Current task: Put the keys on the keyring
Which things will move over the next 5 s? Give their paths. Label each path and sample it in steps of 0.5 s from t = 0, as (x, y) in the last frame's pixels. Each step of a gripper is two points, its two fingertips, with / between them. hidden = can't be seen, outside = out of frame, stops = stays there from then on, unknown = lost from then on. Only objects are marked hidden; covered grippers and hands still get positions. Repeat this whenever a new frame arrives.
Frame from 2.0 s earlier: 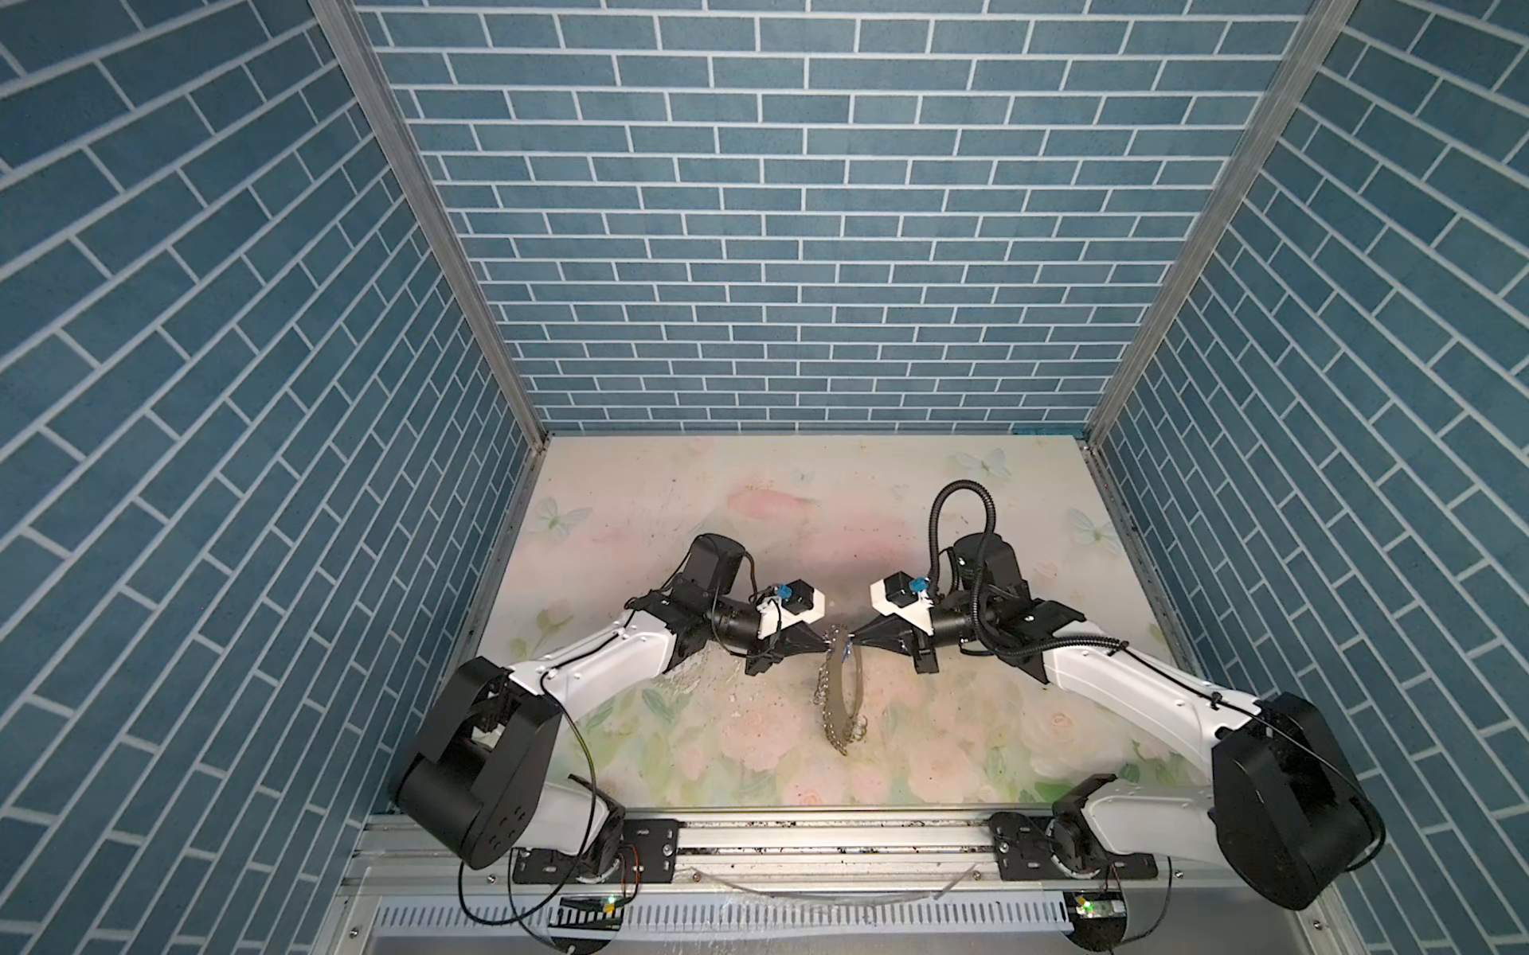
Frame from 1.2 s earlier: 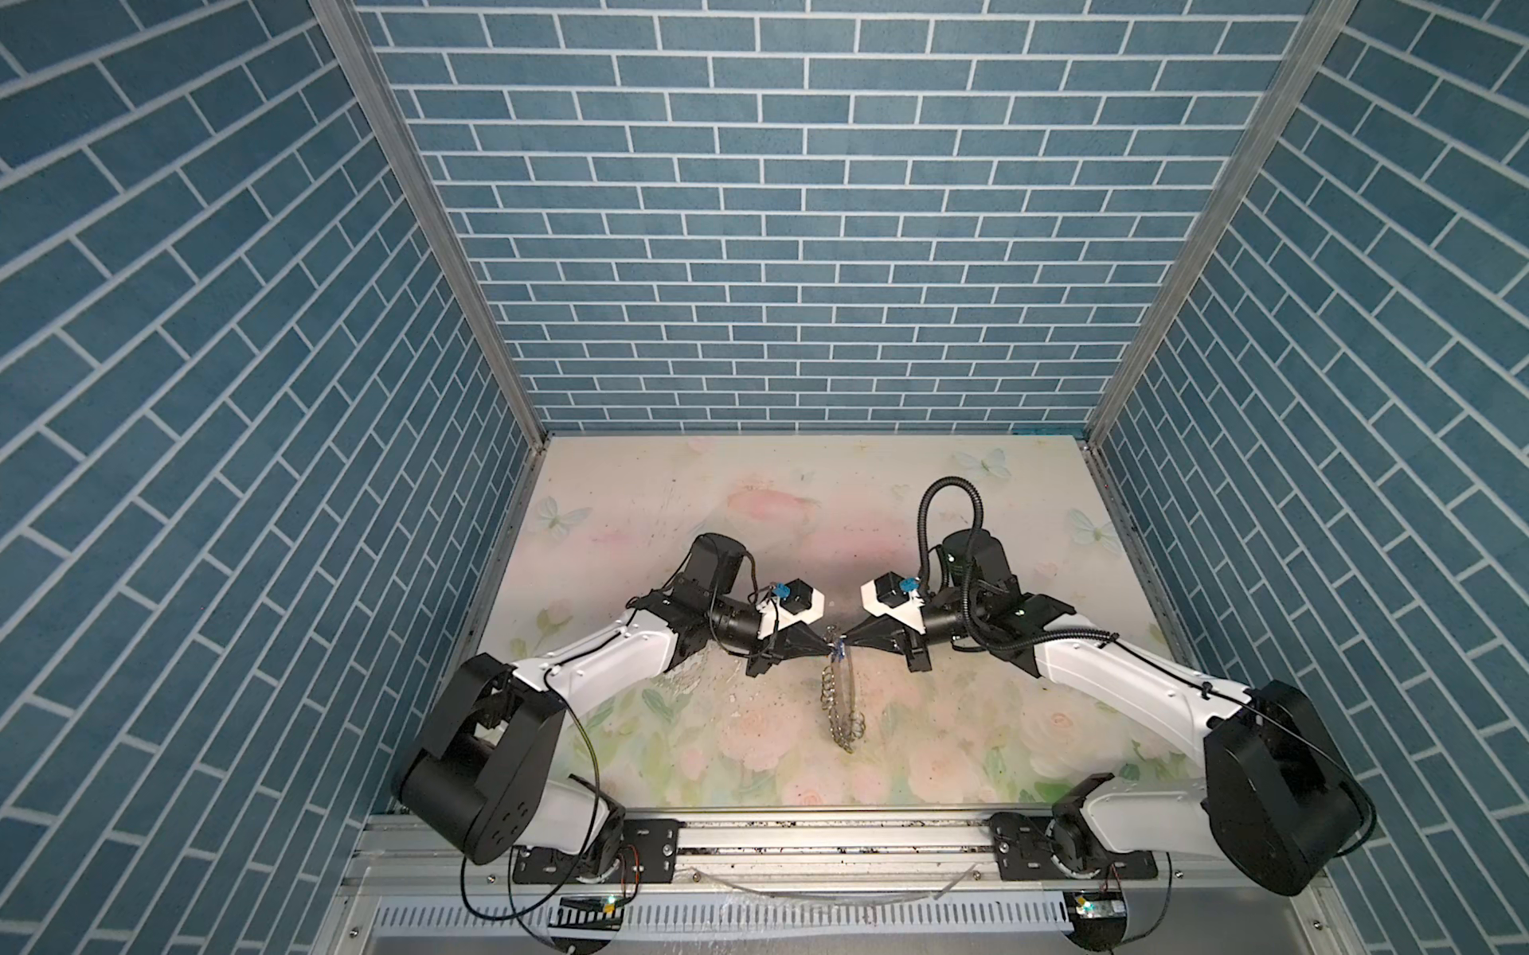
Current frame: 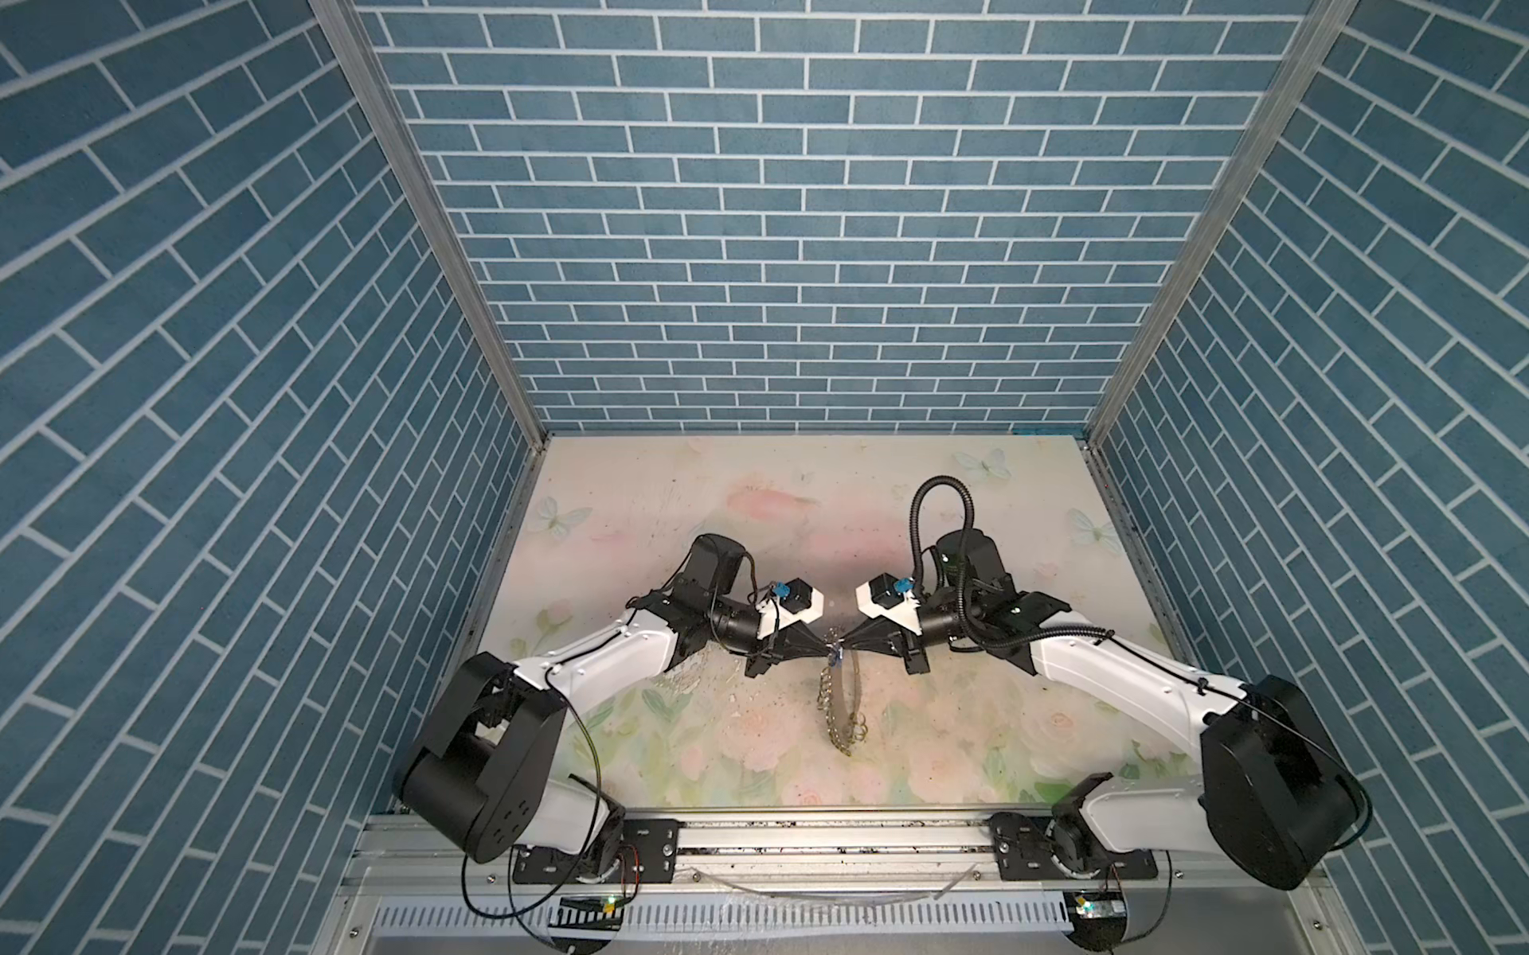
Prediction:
large metal keyring with small rings: (841, 695) (841, 695) (843, 697) (848, 703) (853, 708) (858, 714) (862, 710) (857, 698) (852, 690) (850, 677) (846, 664)
key with blue tag: (839, 654) (841, 654) (841, 654) (847, 662) (854, 670) (860, 678) (864, 664) (865, 654) (863, 648) (857, 639) (853, 628)
robot's right gripper: (841, 645)/(841, 645) (838, 647)/(838, 646) (838, 645)/(838, 645) (841, 653)/(840, 653) (845, 664)/(844, 663) (842, 663)/(840, 659) (840, 653)/(839, 647) (839, 643)/(837, 629) (843, 632)/(845, 603) (851, 608)/(858, 580) (857, 655)/(858, 628)

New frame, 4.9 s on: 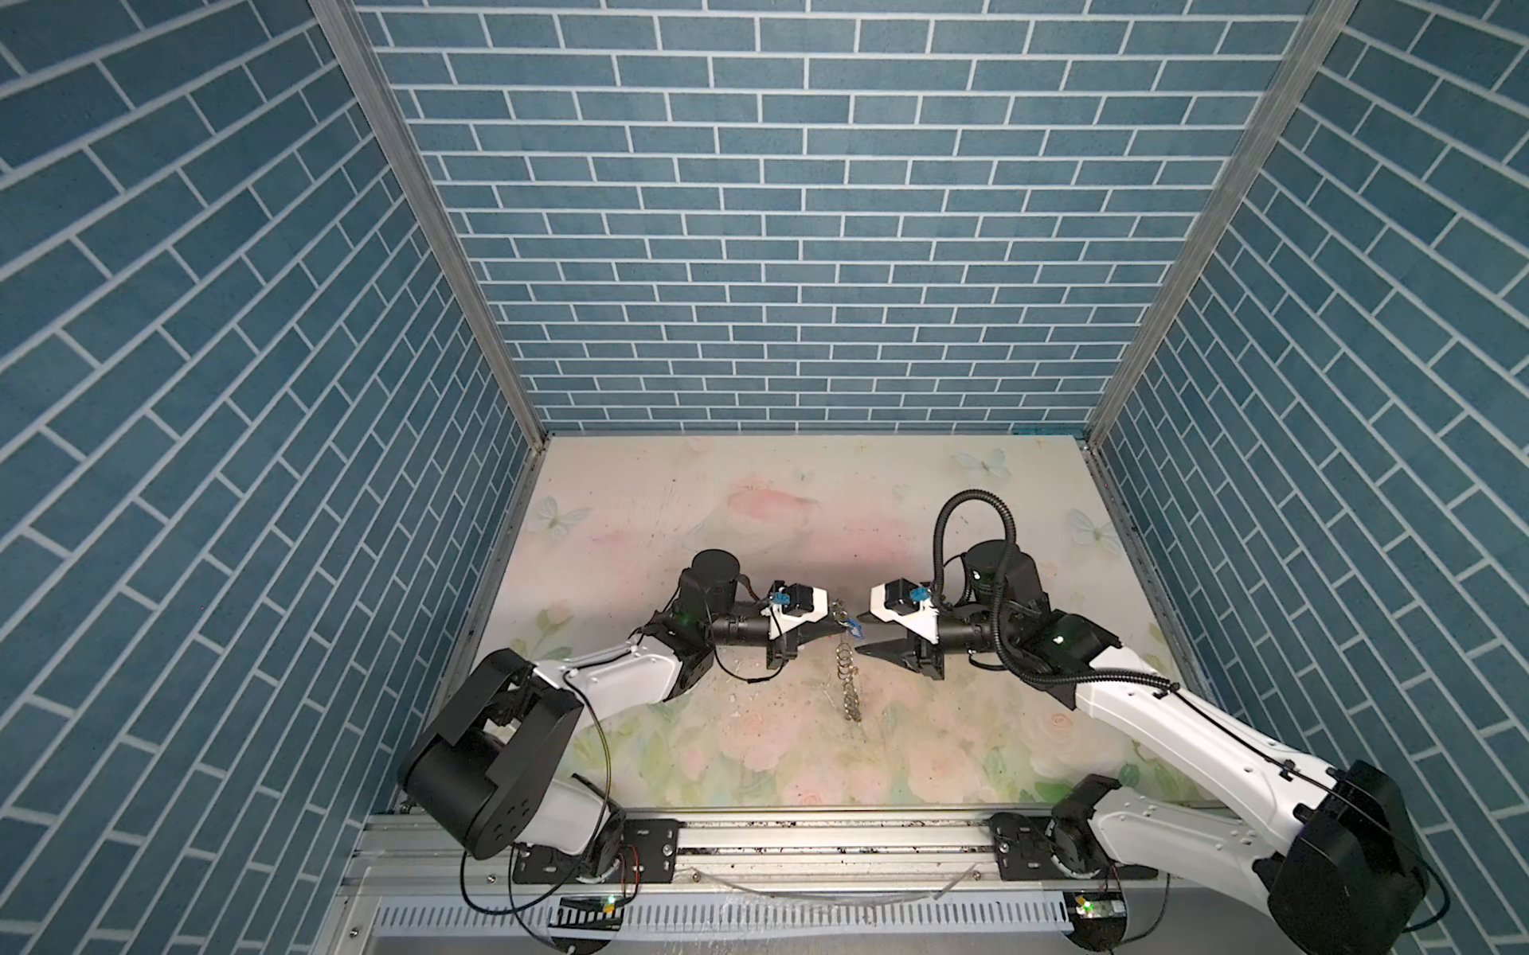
key with blue tag: (853, 628) (853, 626) (868, 669) stops
robot's right gripper: (857, 647)/(859, 621) (854, 653)/(855, 634) (855, 642)/(857, 626) (882, 635)/(894, 624) (880, 669)/(891, 662) (864, 649)/(870, 635) (842, 659)/(844, 647) (833, 655)/(833, 650) (832, 649)/(833, 648) stops

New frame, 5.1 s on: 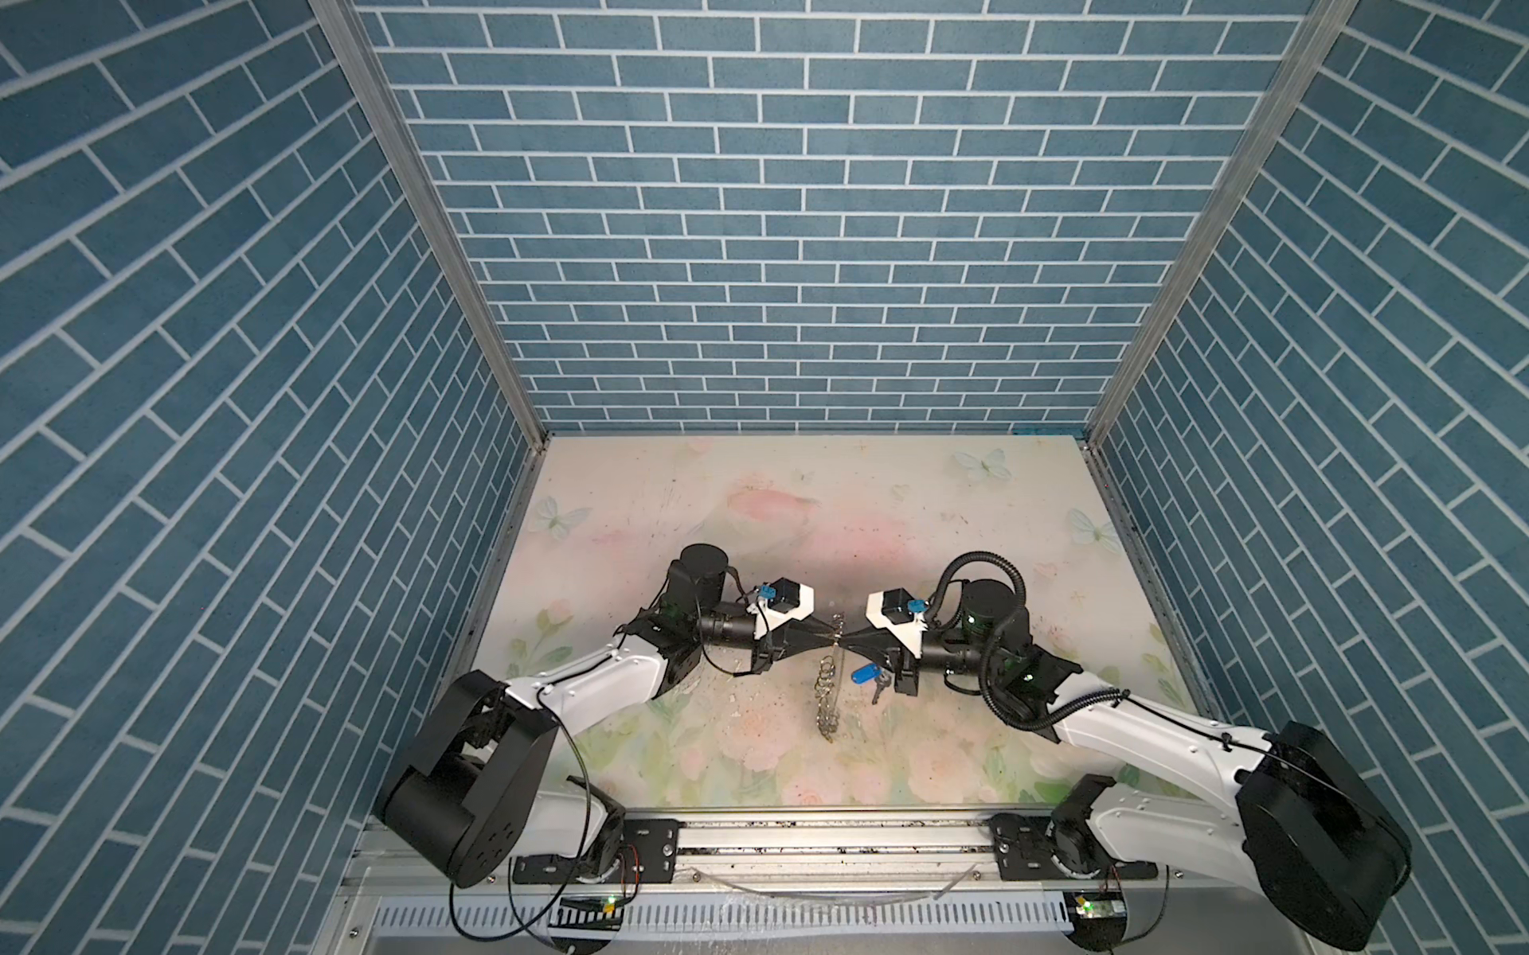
robot's right gripper: (840, 640)/(840, 640) (838, 638)/(838, 638) (844, 642)/(848, 622) (892, 655)/(905, 648) (882, 667)/(891, 664) (881, 681)/(890, 676) (882, 675)/(884, 674) (883, 667)/(883, 667) (897, 695)/(897, 695) (893, 693)/(900, 690) (893, 688)/(902, 684)

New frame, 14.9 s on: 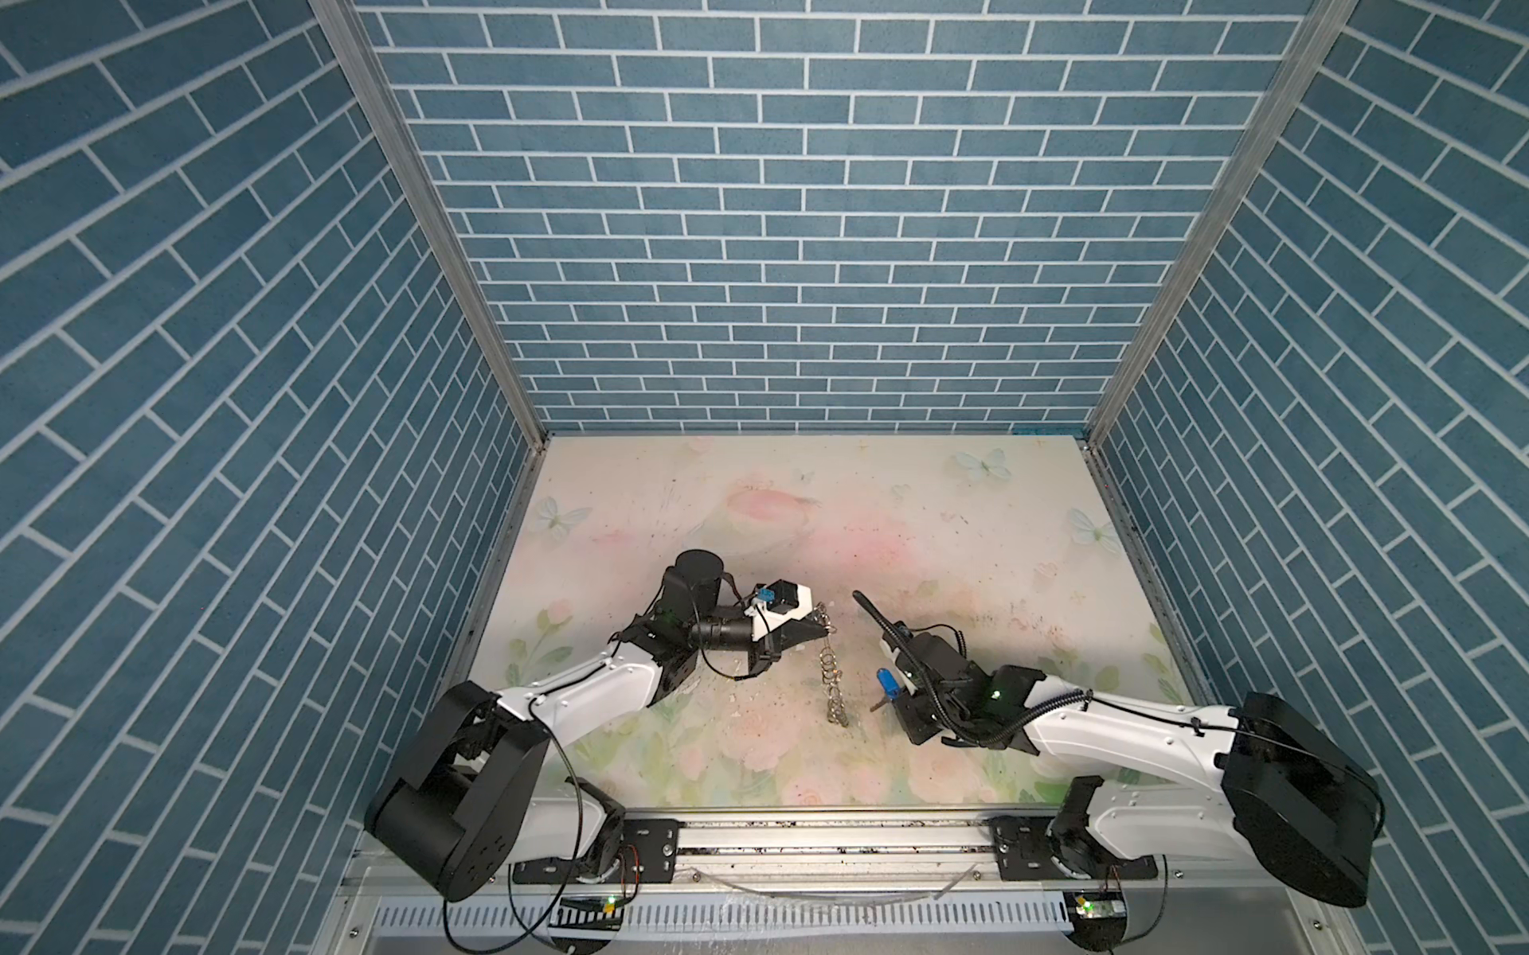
large metal keyring with small rings: (831, 666) (831, 666) (833, 669) (835, 682) (838, 697) stops
key with blue tag: (886, 690) (886, 690) (888, 683) (879, 664) (856, 656) (847, 662) stops
robot's left gripper: (826, 631)/(826, 632) (826, 631)/(826, 632) (826, 632)/(826, 632) (827, 645)/(827, 646) (832, 656)/(832, 656) stops
robot's right gripper: (899, 703)/(905, 699) (901, 703)/(904, 700) (906, 689)/(906, 689) (888, 642)/(888, 642) (859, 650)/(860, 650) (852, 656)/(852, 656) stops

